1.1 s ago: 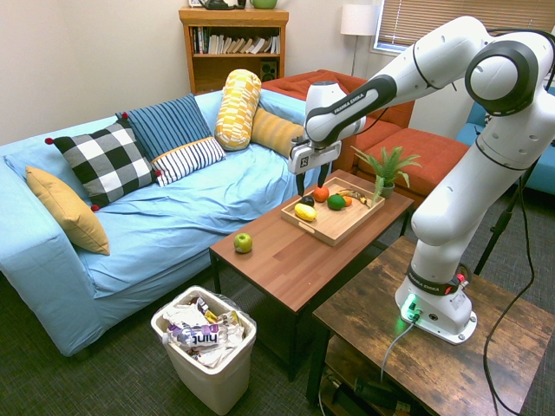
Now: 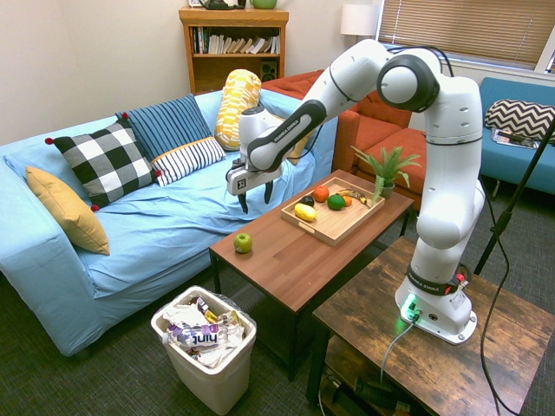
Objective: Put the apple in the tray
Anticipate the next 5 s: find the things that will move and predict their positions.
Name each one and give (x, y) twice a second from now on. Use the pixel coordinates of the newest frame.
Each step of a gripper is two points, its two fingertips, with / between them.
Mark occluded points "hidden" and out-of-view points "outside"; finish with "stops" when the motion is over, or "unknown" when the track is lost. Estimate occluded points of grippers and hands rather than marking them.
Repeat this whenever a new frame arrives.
green apple: (243, 243) (243, 243) (243, 243) (243, 243) (243, 243) (243, 242) (244, 242) (254, 206) (297, 194) (326, 204) (331, 214)
robot gripper: (246, 213)/(267, 204) (240, 225)/(261, 215) (235, 236)/(255, 226) (234, 241)/(254, 231) (234, 245)/(254, 235) (236, 247)/(254, 237) (237, 248)/(253, 239) (246, 211)/(264, 205) (289, 198)/(306, 193) (318, 207)/(335, 203) (323, 218)/(340, 213)

